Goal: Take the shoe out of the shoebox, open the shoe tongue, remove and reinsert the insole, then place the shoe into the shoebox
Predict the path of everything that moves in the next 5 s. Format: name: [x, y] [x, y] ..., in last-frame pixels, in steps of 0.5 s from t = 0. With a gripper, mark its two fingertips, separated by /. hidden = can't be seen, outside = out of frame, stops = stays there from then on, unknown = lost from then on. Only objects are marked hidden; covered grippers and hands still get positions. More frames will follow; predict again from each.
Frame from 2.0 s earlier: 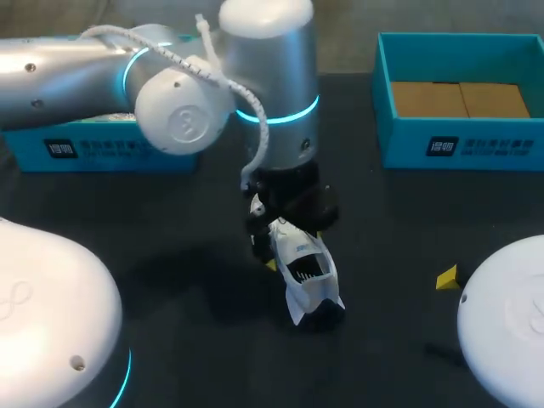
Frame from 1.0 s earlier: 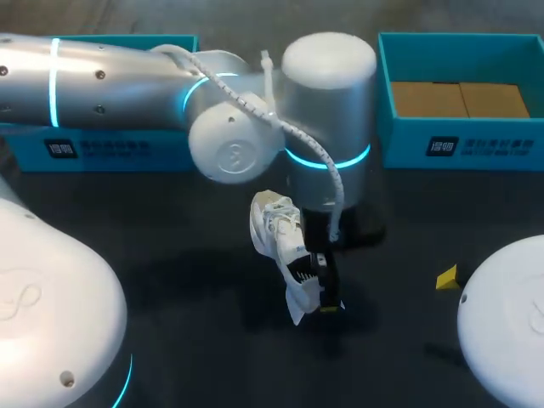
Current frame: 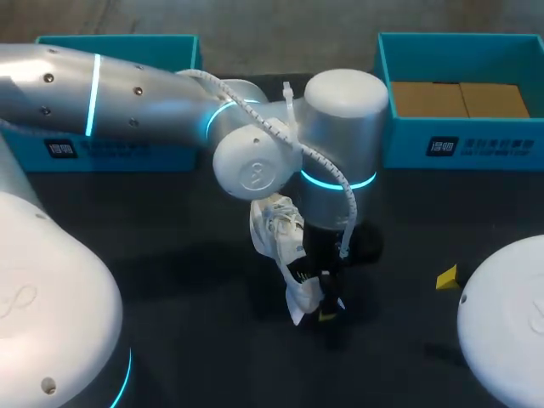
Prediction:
white and beige sneaker: [298, 263] [298, 263] [298, 258] [288, 230] [267, 182] [232, 137] [198, 111] [155, 70] [149, 61] [123, 41] [97, 22]
robot's left gripper: [315, 291]/[325, 316] [316, 301]/[323, 316] [319, 308]/[322, 315] [311, 290]/[314, 297] [266, 237]/[266, 244] [227, 188]/[227, 194] [185, 154]/[183, 160] [135, 105]/[133, 109] [138, 104]/[136, 108] [108, 83]/[105, 87] [61, 38]/[58, 41]

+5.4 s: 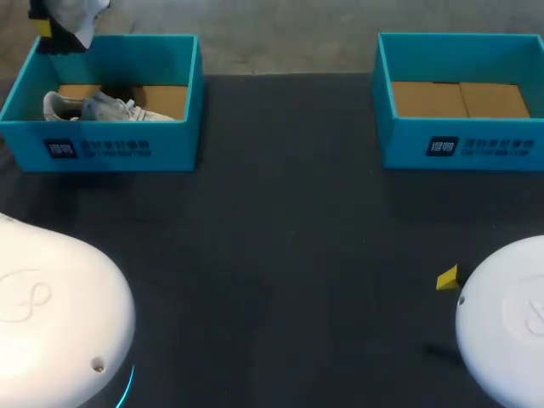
white and beige sneaker: [76, 7] [83, 9] [90, 11] [92, 15] [87, 19] [83, 33] [81, 33] [82, 30] [92, 30] [103, 34] [108, 41]
robot's left gripper: [49, 30]/[46, 33] [50, 28]/[45, 31] [35, 21]/[27, 22] [27, 26]/[19, 27] [20, 23]/[11, 24] [11, 29]/[3, 27] [11, 28]/[3, 26] [17, 22]/[9, 21] [29, 23]/[22, 21] [41, 28]/[34, 26] [48, 35]/[41, 33]

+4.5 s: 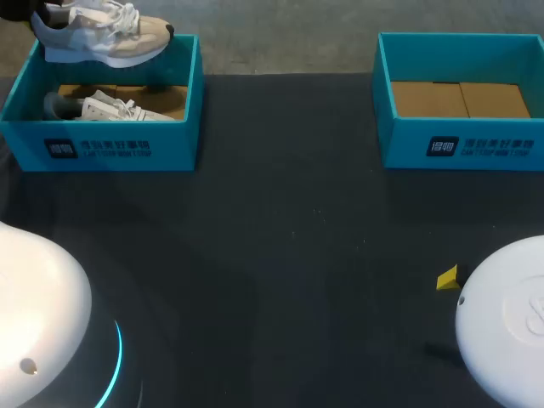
white and beige sneaker: [103, 34] [108, 41] [109, 48] [106, 53] [111, 57] [117, 63] [122, 71] [125, 79] stops
robot's left gripper: [41, 28]/[34, 26] [48, 35]/[41, 33] [49, 40]/[41, 39] [47, 46]/[40, 45] [51, 51]/[44, 49] [59, 55]/[52, 53] [66, 62]/[59, 60] [68, 71]/[61, 70] [70, 79]/[64, 78] [72, 82]/[65, 81] [80, 77]/[52, 74]

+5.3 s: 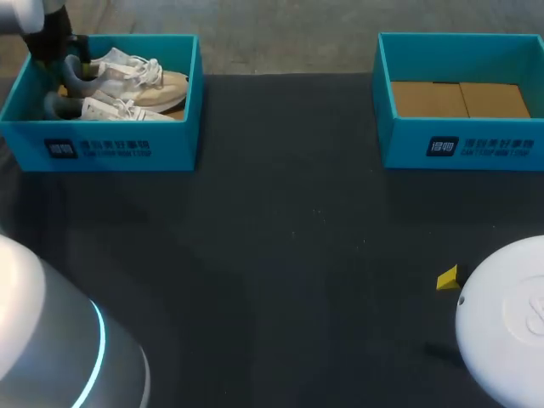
robot's left gripper: [84, 67]/[48, 65] [81, 52]/[45, 52] [78, 45]/[41, 47] [73, 44]/[34, 44] [68, 57]/[28, 56] [55, 80]/[15, 78] [54, 96]/[15, 94] [61, 100]/[22, 97] [64, 106]/[33, 103] [67, 111]/[35, 108] [71, 114]/[40, 112]

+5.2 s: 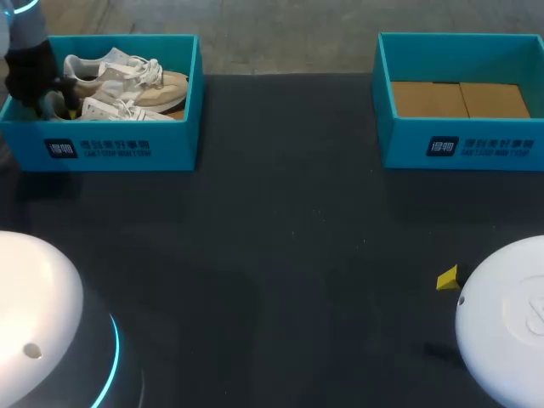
white sneaker with black stripes: [111, 122] [111, 122] [114, 122] [117, 119] [112, 115] [105, 113] [99, 105] [95, 87] [93, 71] [92, 66] [97, 82]
robot's left gripper: [72, 117]/[42, 115] [73, 119]/[43, 118] [66, 122]/[50, 122] [63, 119]/[56, 119] [53, 114]/[46, 113] [43, 114]/[36, 113] [35, 106]/[28, 105] [30, 82]/[23, 81] [20, 60]/[12, 59] [21, 64]/[12, 64] [19, 80]/[10, 79]

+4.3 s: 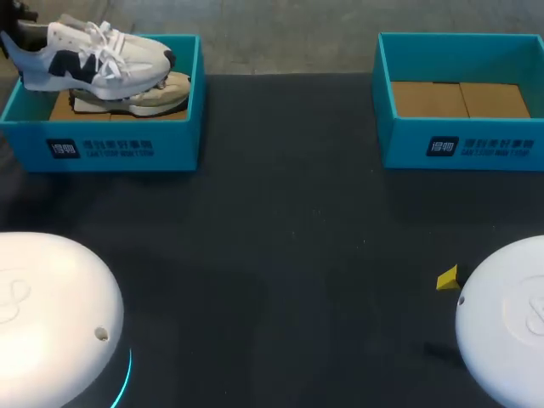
white sneaker with black stripes: [90, 60] [95, 75] [103, 93] [128, 123] [152, 152] [181, 179] [203, 204] [226, 229] [235, 241] [258, 263] [275, 257]
robot's left gripper: [17, 55]/[8, 55] [22, 78]/[13, 77] [18, 81]/[9, 80] [30, 108]/[21, 107] [68, 148]/[59, 148] [107, 182]/[98, 181] [134, 208]/[125, 207] [145, 222]/[136, 221] [152, 230]/[143, 229] [177, 252]/[168, 251] [198, 247]/[190, 247]

